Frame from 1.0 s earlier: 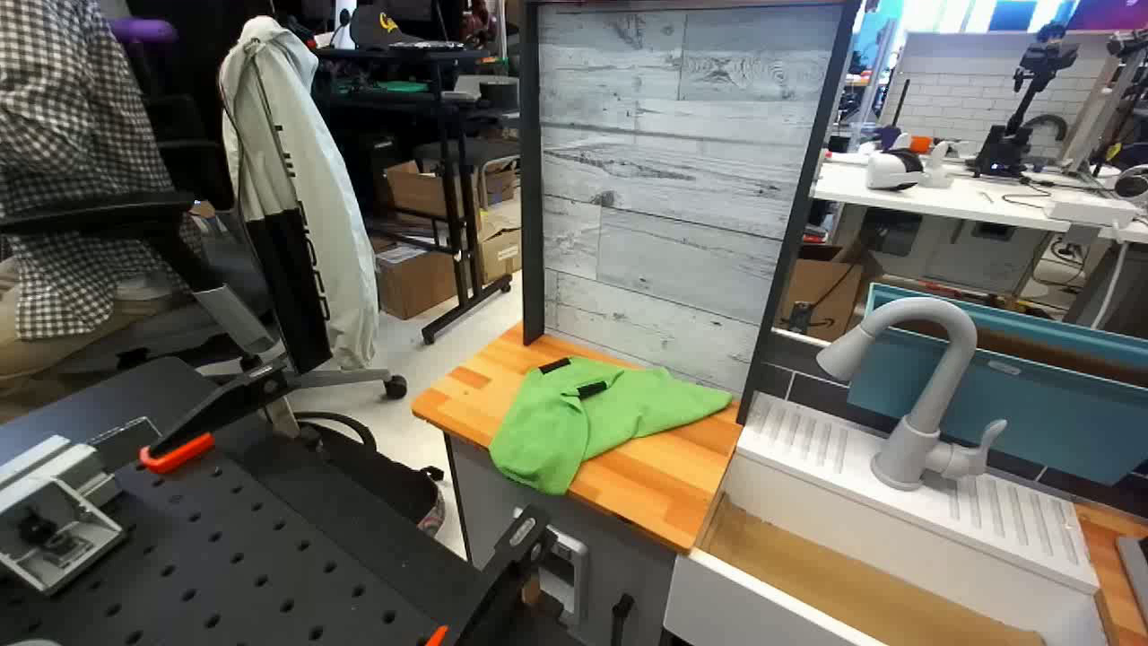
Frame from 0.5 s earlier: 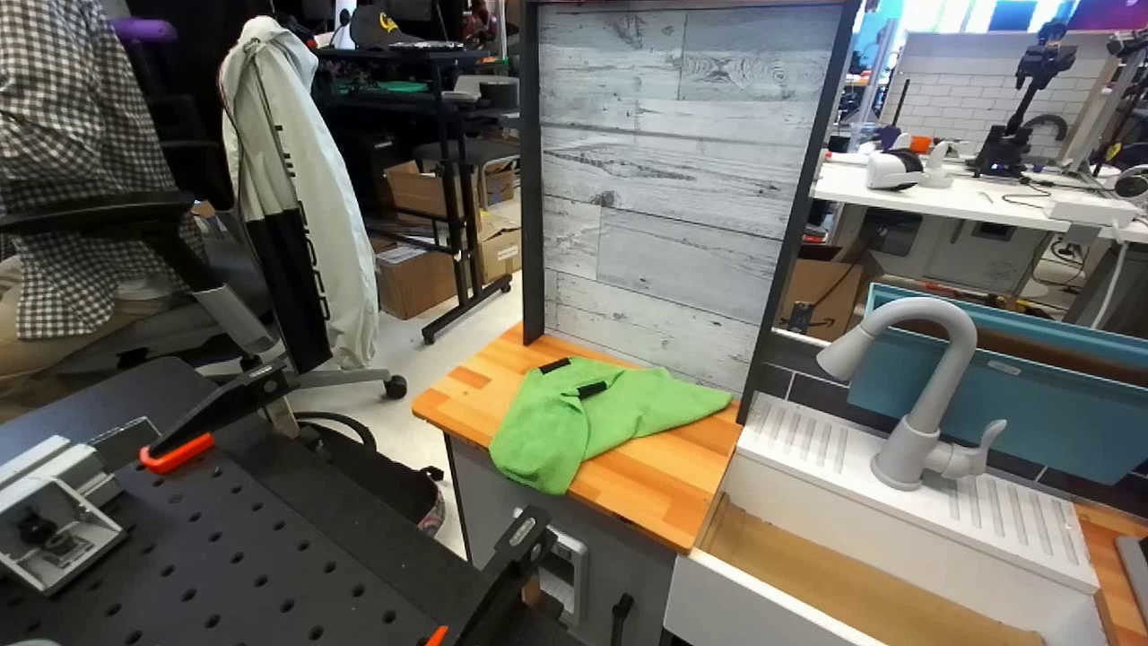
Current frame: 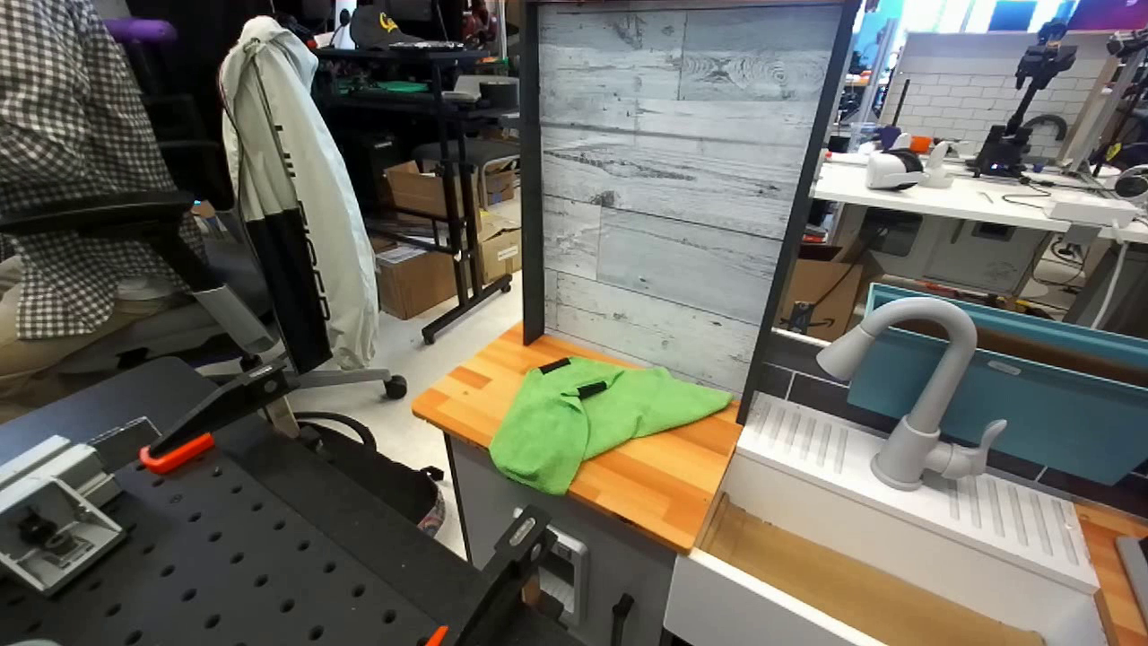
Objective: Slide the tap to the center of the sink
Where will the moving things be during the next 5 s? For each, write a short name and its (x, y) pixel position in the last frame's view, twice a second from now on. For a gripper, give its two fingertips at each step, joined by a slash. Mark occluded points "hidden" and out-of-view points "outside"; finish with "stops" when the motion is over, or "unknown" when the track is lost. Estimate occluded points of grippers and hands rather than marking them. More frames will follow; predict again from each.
gripper: outside (622, 88)/(518, 72) (767, 163)/(680, 132) (816, 256)/(752, 212) (874, 305)/(813, 255) (895, 325)/(841, 273) (900, 342)/(857, 297) (883, 343)/(869, 327) (880, 342)/(868, 327) (884, 346)/(869, 331) (901, 361)/(881, 346)

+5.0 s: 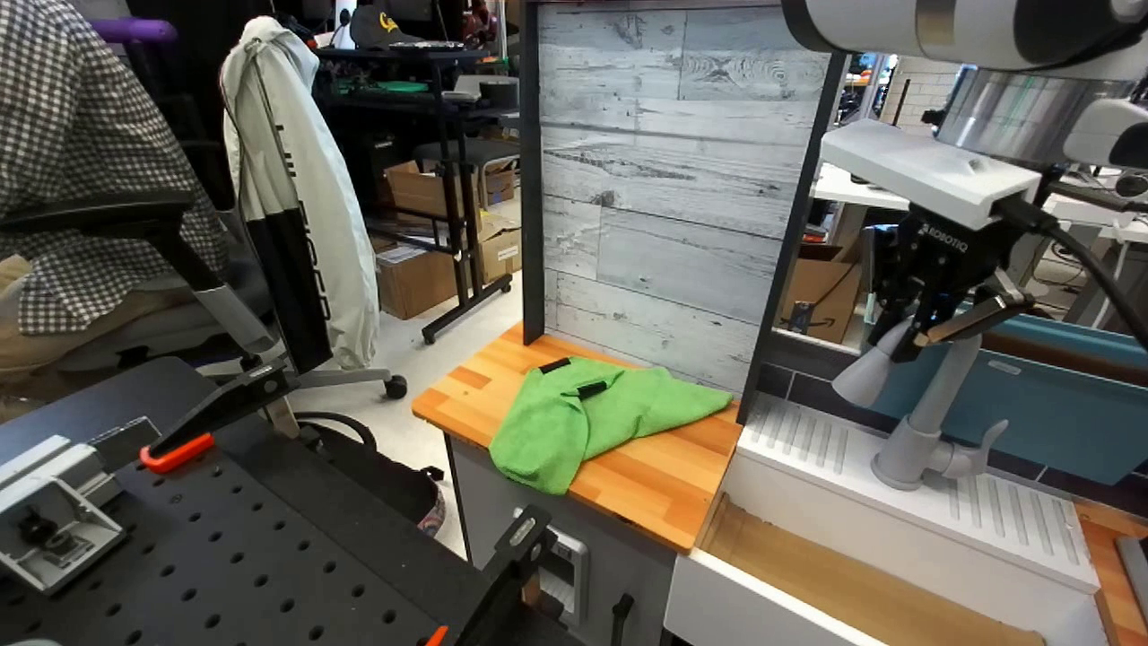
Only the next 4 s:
gripper: (901, 361)/(881, 346) (930, 377)/(905, 361) (941, 381)/(914, 365) (975, 398)/(922, 370) (1062, 422)/(933, 364) (1064, 422)/(933, 363) (1062, 419)/(931, 362) (1063, 406)/(928, 351) (1082, 363)/(929, 310)

